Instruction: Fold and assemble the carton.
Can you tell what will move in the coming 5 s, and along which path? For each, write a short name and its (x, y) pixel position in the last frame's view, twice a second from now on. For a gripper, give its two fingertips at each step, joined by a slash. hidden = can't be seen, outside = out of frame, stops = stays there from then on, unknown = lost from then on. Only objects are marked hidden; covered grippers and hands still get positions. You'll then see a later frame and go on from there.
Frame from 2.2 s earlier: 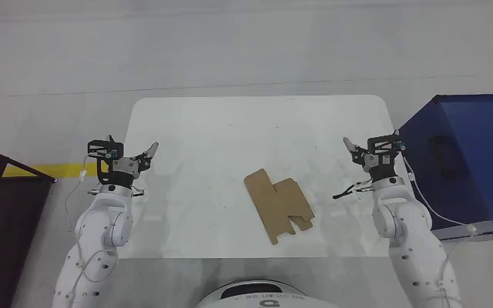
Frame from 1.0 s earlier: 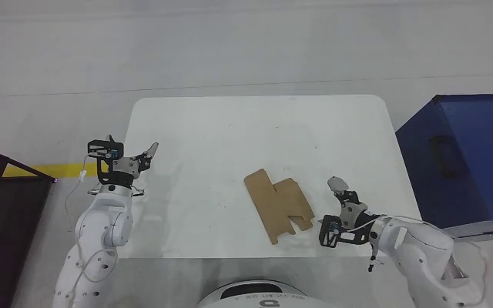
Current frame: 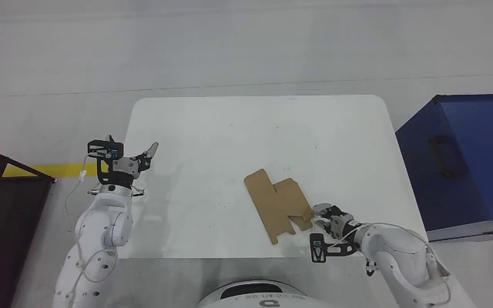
brown cardboard carton: (278, 205) (273, 201) (267, 197) (263, 192) (261, 188) (258, 179) (254, 172) (235, 150) (232, 145) (223, 127) (211, 106)
robot's left gripper: (108, 137)/(159, 144) (108, 137)/(159, 144) (108, 137)/(159, 144) (108, 137)/(159, 144) (168, 139)/(206, 170) (212, 154)/(237, 195) (234, 156)/(253, 187) (230, 153)/(231, 154) (229, 148)/(229, 149) (203, 116)/(204, 117) (196, 113)/(196, 114)
robot's right gripper: (317, 224)/(314, 204) (306, 223)/(302, 206) (294, 214)/(294, 214) (291, 200)/(291, 200) (295, 180)/(295, 180) (297, 165)/(297, 164) (284, 170)/(284, 169) (303, 185)/(337, 160) (320, 193)/(381, 163) stops

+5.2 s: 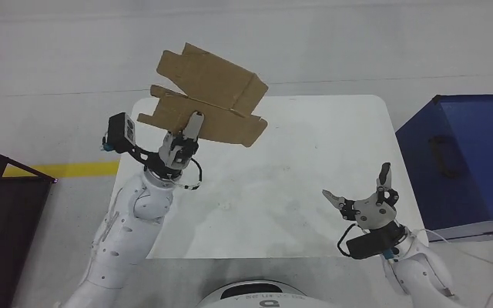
brown cardboard carton: (206, 97) (237, 138) (255, 149) (254, 135) (254, 135) (245, 123) (231, 105) (233, 111) (242, 124) (251, 137) (256, 144)
robot's left gripper: (201, 110)/(201, 110) (257, 166)/(257, 166) (256, 150)/(256, 150) (256, 146)/(255, 146) (256, 146)/(255, 146) (248, 131)/(248, 131) (221, 112)/(222, 113) (227, 126)/(228, 127) (231, 121)/(231, 122) (245, 141)/(245, 141) (248, 147)/(248, 147)
robot's right gripper: (320, 193)/(381, 163) (320, 193)/(381, 163) (320, 193)/(381, 163) (320, 193)/(381, 163) (320, 193)/(381, 163) (320, 193)/(381, 163) (320, 193)/(381, 163) (317, 194)/(378, 163) (302, 177)/(349, 138) (299, 151)/(314, 136) (294, 146)/(294, 142)

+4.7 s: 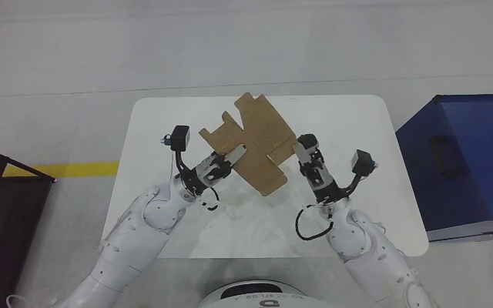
brown cardboard carton: (255, 142) (257, 145) (279, 135) (263, 149) (268, 144) (260, 144) (253, 145) (255, 142) (258, 137) (253, 144) (246, 151)
robot's left gripper: (246, 144)/(246, 144) (249, 147)/(249, 147) (227, 131)/(222, 141) (236, 134)/(224, 132) (236, 142)/(231, 138) (245, 142)/(225, 138) (235, 139)/(216, 137) (226, 132)/(192, 130) (223, 134)/(190, 135) (227, 135)/(199, 136) (221, 133)/(209, 133)
robot's right gripper: (296, 147)/(302, 136) (294, 147)/(294, 147) (313, 136)/(313, 136) (288, 145)/(289, 145) (293, 144)/(294, 143) (270, 153)/(270, 153) (278, 151)/(278, 151) (288, 147)/(288, 146) (296, 141)/(296, 140) (285, 148)/(285, 148) (279, 154)/(279, 153)

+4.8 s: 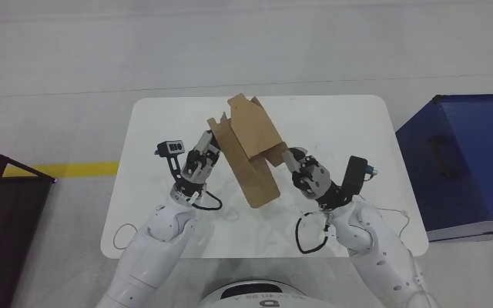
brown cardboard carton: (249, 148) (243, 155) (245, 163) (243, 156) (235, 137) (245, 137) (248, 132) (250, 132) (253, 137) (262, 151) (263, 156)
robot's left gripper: (222, 132)/(208, 132) (222, 135)/(209, 136) (221, 141)/(206, 144) (218, 141)/(218, 141) (199, 123)/(199, 123) (218, 123)/(218, 124) (220, 124)/(220, 124) (222, 121)/(222, 122) (224, 127)/(224, 127) (232, 134)/(232, 134) (236, 139)/(236, 140)
robot's right gripper: (282, 150)/(283, 150) (272, 163)/(272, 163) (273, 168)/(274, 167) (276, 161)/(276, 160) (323, 168)/(316, 136) (300, 174)/(282, 145) (289, 158)/(280, 143) (290, 164)/(282, 146) (289, 151)/(285, 137) (274, 163)/(268, 151) (271, 159)/(271, 159)

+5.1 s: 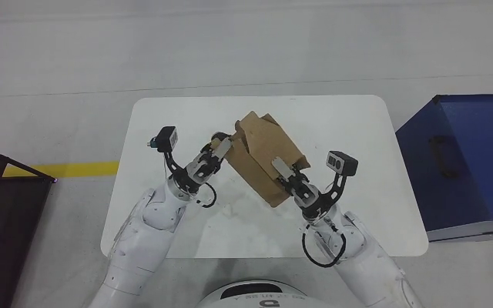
brown cardboard carton: (263, 157) (260, 156) (259, 157) (256, 160) (263, 162) (259, 166) (256, 167) (254, 169) (253, 172) stops
robot's left gripper: (232, 134)/(232, 140) (234, 139)/(240, 171) (225, 132)/(235, 161) (199, 123)/(203, 149) (195, 115)/(200, 137) (213, 114)/(237, 140) (212, 110)/(239, 136) (206, 107)/(235, 136) (212, 113)/(243, 144) (223, 114)/(252, 151) (198, 106)/(230, 138)
robot's right gripper: (274, 157)/(273, 157) (276, 152)/(276, 152) (270, 161)/(270, 161) (271, 153)/(271, 153) (283, 153)/(282, 153) (273, 155)/(273, 155) (267, 155)/(267, 155) (269, 154)/(269, 155) (266, 157)/(266, 158) stops

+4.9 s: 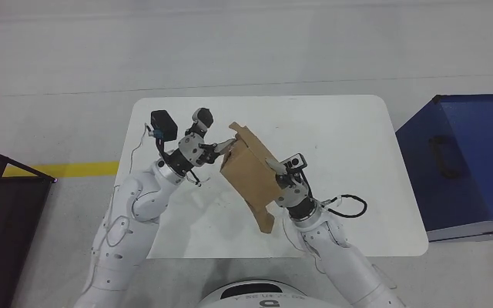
brown cardboard carton: (252, 172) (249, 177) (249, 181) (251, 184) (251, 182) (249, 180) (248, 180) (248, 188) (247, 195) (248, 192) (244, 195)
robot's left gripper: (207, 110)/(238, 143) (188, 108)/(220, 141) (203, 112)/(232, 151) (209, 116)/(238, 155) (225, 117)/(253, 160) (207, 101)/(237, 141) (183, 110)/(217, 140) (208, 109)/(240, 152) (217, 119)/(245, 167) (197, 111)/(227, 159) (196, 112)/(225, 163)
robot's right gripper: (265, 157)/(265, 157) (264, 160)/(264, 161) (258, 167)/(258, 167) (257, 169)/(257, 170) (247, 176)/(247, 176) (259, 163)/(259, 163) (260, 166)/(259, 166) (259, 180)/(258, 180) (257, 183)/(257, 183) (259, 176)/(259, 176) (255, 179)/(255, 179)

